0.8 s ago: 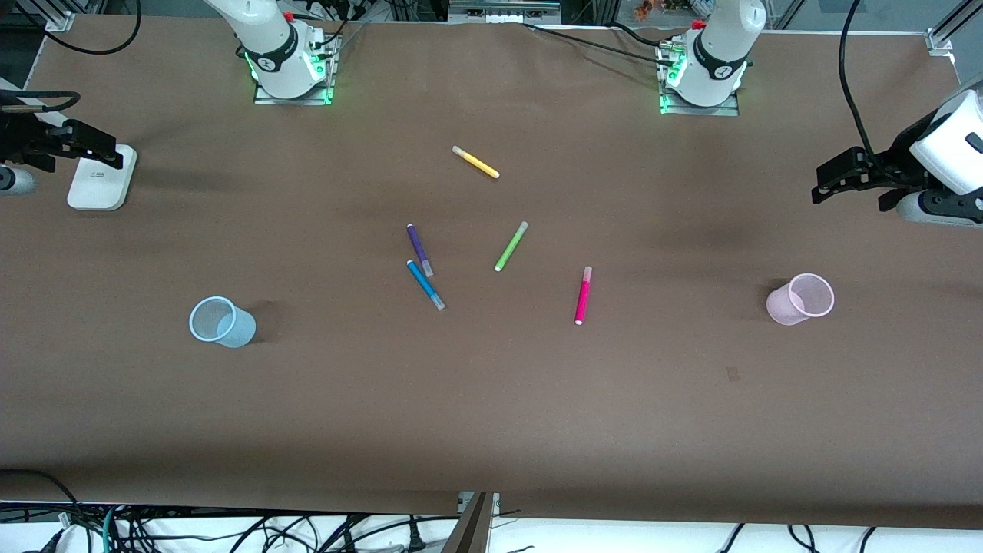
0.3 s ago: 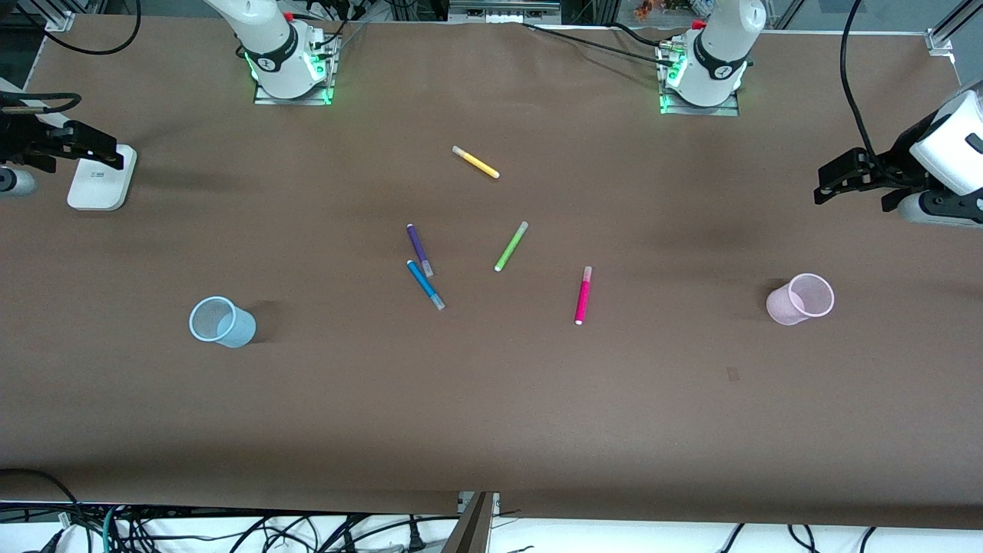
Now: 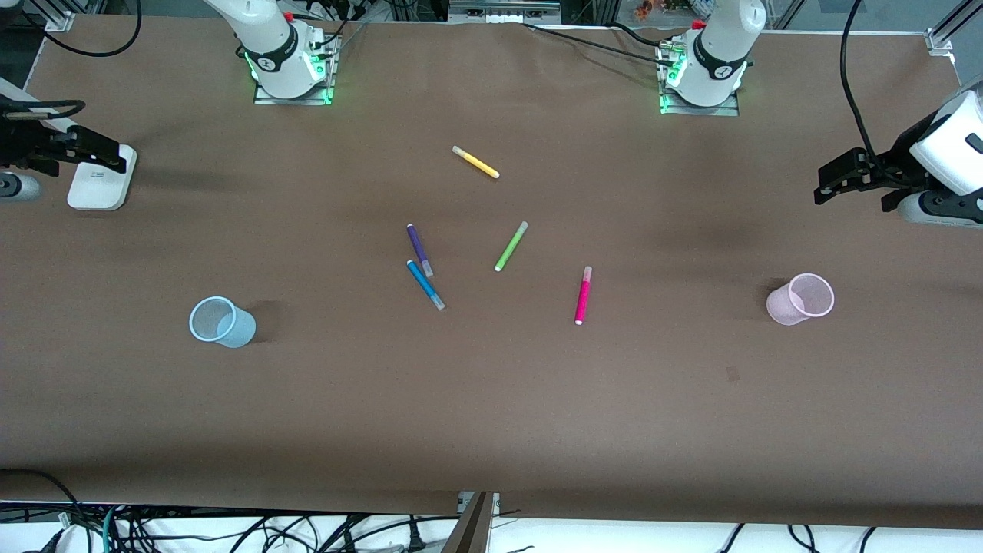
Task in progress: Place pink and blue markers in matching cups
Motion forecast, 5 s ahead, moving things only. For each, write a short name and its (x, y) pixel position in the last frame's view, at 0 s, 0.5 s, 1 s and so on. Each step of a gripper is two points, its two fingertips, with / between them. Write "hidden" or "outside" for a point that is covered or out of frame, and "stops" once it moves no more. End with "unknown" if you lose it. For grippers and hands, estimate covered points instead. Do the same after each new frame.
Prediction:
pink marker: (584, 295) (584, 295) (584, 295) (584, 295) (584, 295) (584, 295) (590, 297) (638, 293) (717, 275) hidden hidden
robot's left gripper: (818, 198)/(879, 204) (787, 215)/(847, 223) (669, 284)/(719, 291) (585, 288)/(627, 293) (568, 281)/(607, 285) (575, 280)/(604, 282) (580, 277)/(592, 277) (614, 275)/(622, 275) (739, 239)/(747, 242) (838, 238)/(846, 243) (869, 254)/(877, 260)
robot's right gripper: (60, 171)/(121, 168) (141, 236)/(196, 228) (276, 292)/(324, 274) (360, 318)/(400, 299) (397, 323)/(434, 302) (417, 318)/(452, 297) (428, 315)/(443, 305) (431, 313)/(436, 310) (375, 339)/(380, 335) (328, 337)/(333, 332) (264, 333)/(267, 327)

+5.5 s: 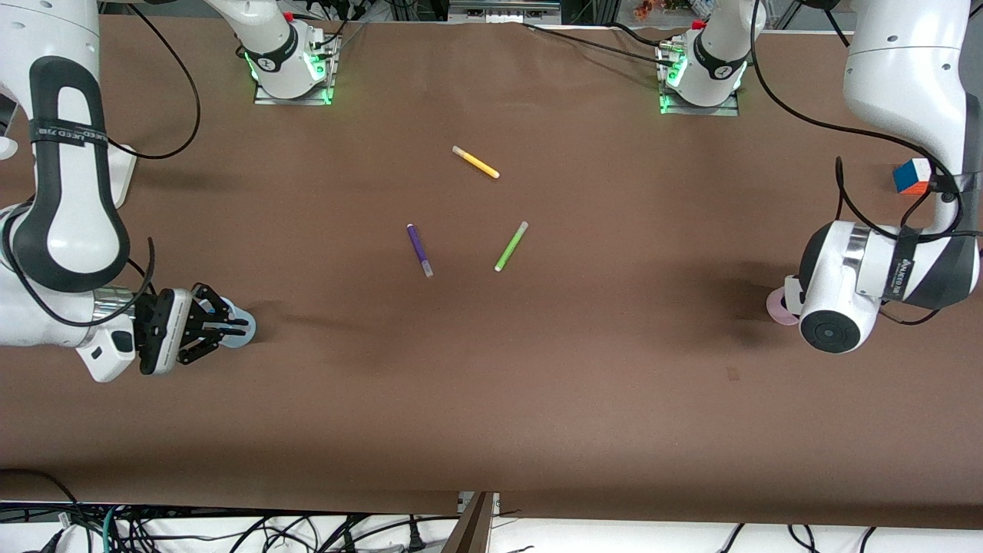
robot's left gripper: (859, 258)/(866, 264) (842, 258)/(861, 272) (813, 264)/(862, 292) (777, 263)/(835, 280) (800, 226)/(863, 241) (792, 206)/(853, 218) (796, 207)/(856, 217) (810, 207)/(870, 216) stops
robot's right gripper: (242, 331)/(244, 325) (240, 332)/(241, 325) (237, 324)/(237, 318) (223, 318)/(223, 312) (216, 325)/(219, 291) (185, 318)/(201, 276) (128, 275)/(169, 248) (97, 205)/(154, 199) (57, 149)/(122, 148) (70, 152)/(133, 150) (70, 153)/(133, 154)

